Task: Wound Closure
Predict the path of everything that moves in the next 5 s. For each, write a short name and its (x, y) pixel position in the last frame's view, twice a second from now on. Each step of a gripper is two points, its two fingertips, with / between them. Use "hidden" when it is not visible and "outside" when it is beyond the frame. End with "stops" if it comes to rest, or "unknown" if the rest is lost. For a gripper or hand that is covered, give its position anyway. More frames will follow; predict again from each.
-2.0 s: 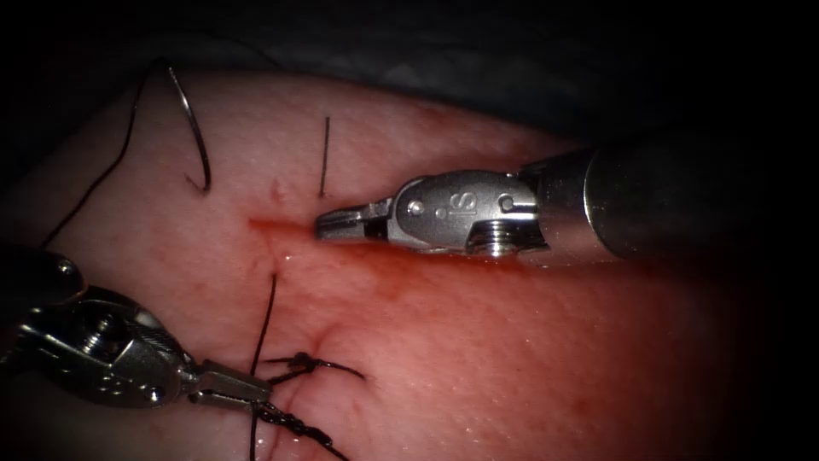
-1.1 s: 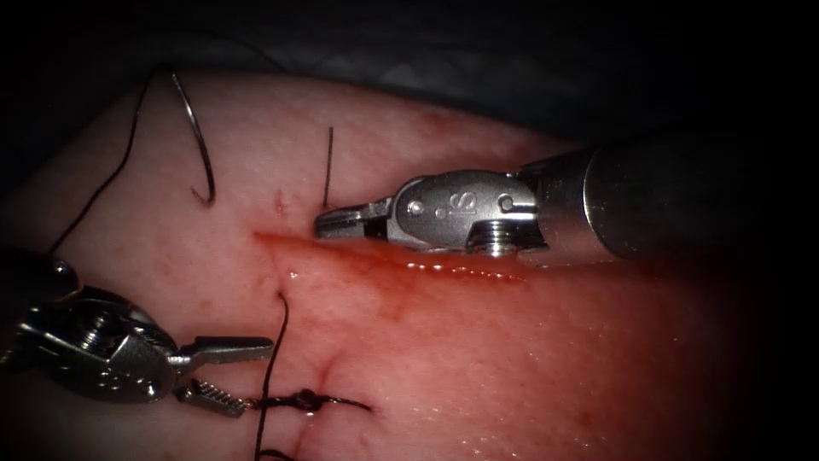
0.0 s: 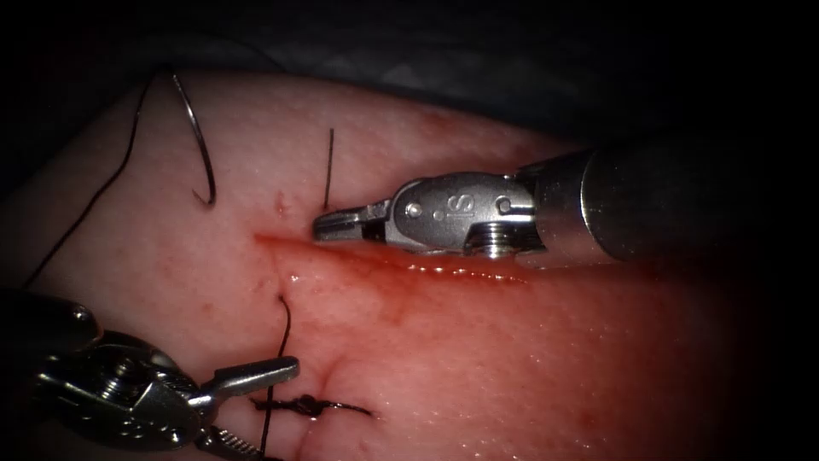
black suture thread: (274, 361) (273, 362) (267, 336) (290, 319) (308, 314) (317, 308) (321, 308) (320, 297) (317, 280) (311, 271) (303, 270)
left gripper: (298, 366)/(271, 459) (319, 408)/(314, 423) (314, 357)/(308, 373) (336, 324)/(330, 339) (354, 311)/(346, 325) (362, 300)/(354, 317) (365, 295)/(358, 312) (370, 278)/(339, 355) (375, 282)/(331, 398) (376, 328)/(338, 423) (355, 381)/(319, 454)
right gripper: (314, 224)/(315, 236) (316, 225)/(317, 238) (317, 230)/(319, 243) (303, 211)/(314, 290) (296, 217)/(312, 295) (284, 214)/(304, 293) (287, 240)/(296, 269) (303, 220)/(308, 235) (311, 187)/(315, 201) (307, 167)/(309, 181) (305, 164)/(307, 177)

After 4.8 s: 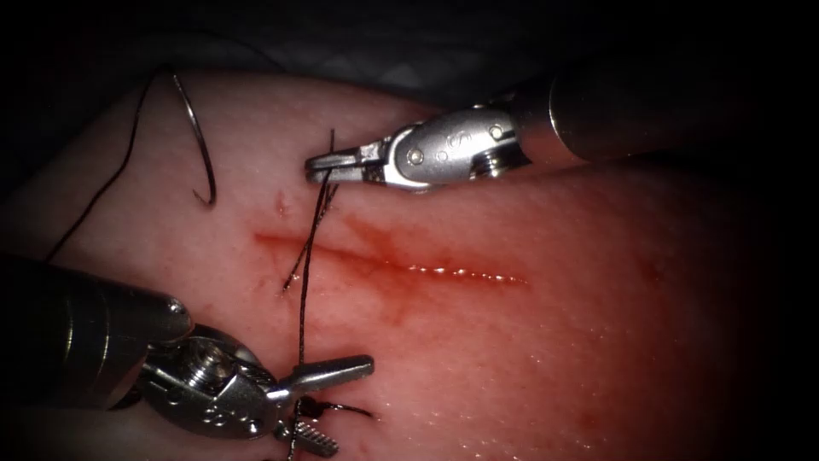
black suture thread: (306, 270) (299, 270) (302, 270) (303, 270) (253, 267) (182, 261) (166, 242) (165, 219) (156, 191) (155, 188) (162, 195)
left gripper: (372, 365)/(335, 449) (329, 405)/(294, 459) (330, 432)/(298, 459) (323, 453)/(312, 459) (283, 415)/(278, 428) (208, 349)/(204, 366) (173, 309)/(169, 326) (149, 276)/(146, 294) (122, 246)/(119, 264) (124, 248)/(122, 266) (139, 257)/(137, 274)
right gripper: (306, 163)/(308, 175) (303, 165)/(306, 179) (305, 165)/(307, 179) (305, 165)/(307, 179) (305, 173)/(307, 187) (307, 212)/(308, 226) (328, 236)/(336, 270) (353, 254)/(370, 312) (383, 254)/(408, 336) (417, 150)/(430, 230) (409, 133)/(420, 211)

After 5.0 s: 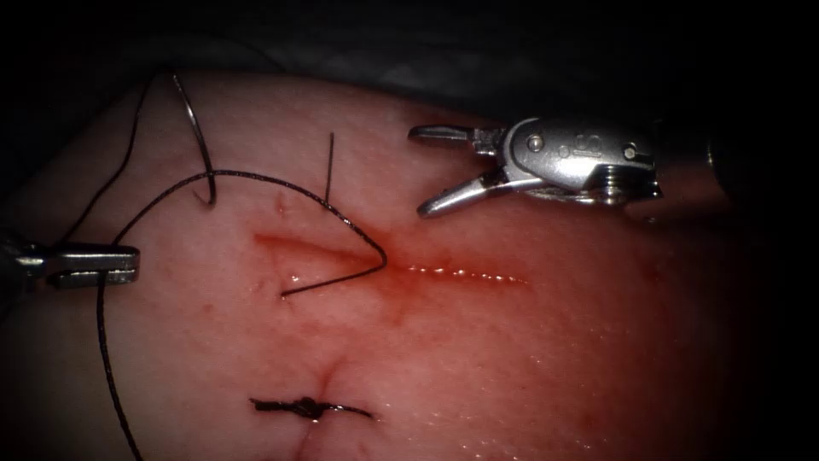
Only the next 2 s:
left gripper: (139, 257)/(137, 274) (144, 259)/(141, 277) (148, 261)/(146, 279) (151, 254)/(149, 272) (162, 256)/(159, 274)

